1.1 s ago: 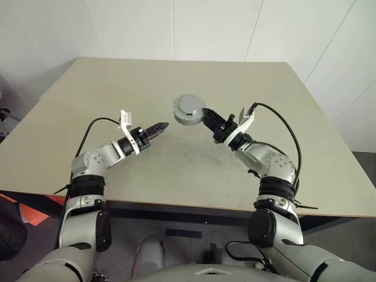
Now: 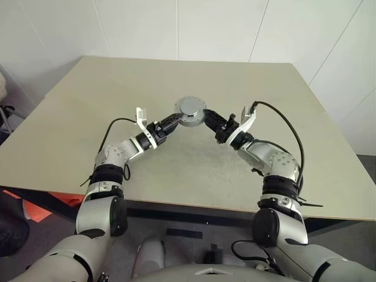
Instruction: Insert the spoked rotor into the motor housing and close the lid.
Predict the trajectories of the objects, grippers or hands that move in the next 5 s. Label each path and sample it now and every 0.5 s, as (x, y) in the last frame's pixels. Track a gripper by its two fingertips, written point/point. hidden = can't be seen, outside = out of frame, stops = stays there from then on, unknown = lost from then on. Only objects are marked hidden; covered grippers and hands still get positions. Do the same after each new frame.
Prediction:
silver motor housing: (190, 111) (188, 112) (186, 114) (187, 113) (187, 112) (187, 112) (186, 112) (176, 110) (157, 106) (147, 118) (142, 126)
left gripper: (183, 114)/(179, 122) (188, 109)/(183, 118) (193, 107)/(187, 117) (196, 108)/(190, 118) (195, 106)/(190, 116) (193, 103)/(189, 114) (192, 103)/(188, 113) (182, 101)/(178, 112) (162, 96)/(160, 107) (154, 113)/(152, 122) (149, 120)/(147, 128)
right gripper: (203, 109)/(201, 119) (201, 110)/(200, 119) (199, 111)/(197, 120) (200, 111)/(198, 120) (199, 111)/(198, 120) (198, 112)/(197, 121) (198, 114)/(198, 123) (198, 115)/(198, 125) (199, 116)/(200, 125) (197, 118)/(199, 127) (196, 120)/(198, 130)

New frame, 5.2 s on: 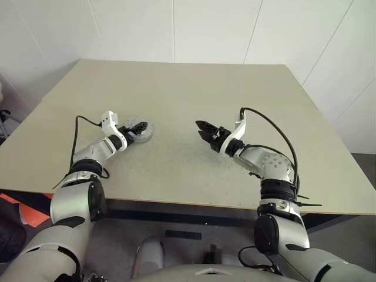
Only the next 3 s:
left gripper: (147, 123)/(145, 130) (122, 95)/(119, 102) (158, 101)/(152, 95) (184, 137)/(178, 120) (180, 153)/(172, 137) (180, 145)/(173, 129) (176, 146)/(169, 130)
right gripper: (195, 122)/(198, 131) (195, 120)/(198, 130) (196, 121)/(202, 118) (206, 137)/(214, 126) (213, 145)/(222, 135) (211, 136)/(220, 125) (210, 136)/(218, 125)

